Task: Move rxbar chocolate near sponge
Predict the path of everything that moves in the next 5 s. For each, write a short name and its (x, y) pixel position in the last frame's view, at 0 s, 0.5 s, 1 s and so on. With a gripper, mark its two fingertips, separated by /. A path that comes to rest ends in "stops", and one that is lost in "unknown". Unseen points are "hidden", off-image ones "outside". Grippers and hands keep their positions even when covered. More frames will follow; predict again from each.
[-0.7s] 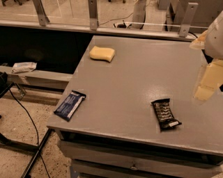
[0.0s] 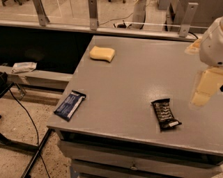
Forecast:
black rxbar chocolate bar: (165, 114) (165, 114) (165, 114) (165, 114) (165, 114) (165, 114) (165, 114) (167, 117) (169, 118) (171, 107) (156, 77)
robot gripper with yellow fingers: (194, 108)/(186, 52) (190, 118)/(176, 64) (185, 128)/(166, 77) (183, 134)/(163, 84) (179, 138)/(159, 92) (177, 142)/(155, 98) (175, 140)/(155, 100) (172, 135)/(159, 105) (171, 131)/(162, 107) (173, 120)/(164, 96) (156, 88)/(151, 67)

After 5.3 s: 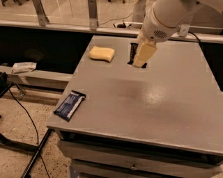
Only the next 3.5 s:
black rxbar chocolate bar: (138, 56) (131, 54) (123, 52) (118, 50) (117, 49) (117, 50) (117, 53) (117, 56)
robot gripper with yellow fingers: (136, 66)/(136, 47) (129, 64)/(129, 46) (121, 61)/(122, 45) (116, 59)/(118, 45) (115, 57)/(117, 43) (117, 55)/(120, 40) (125, 53)/(130, 31) (133, 51)/(140, 23)

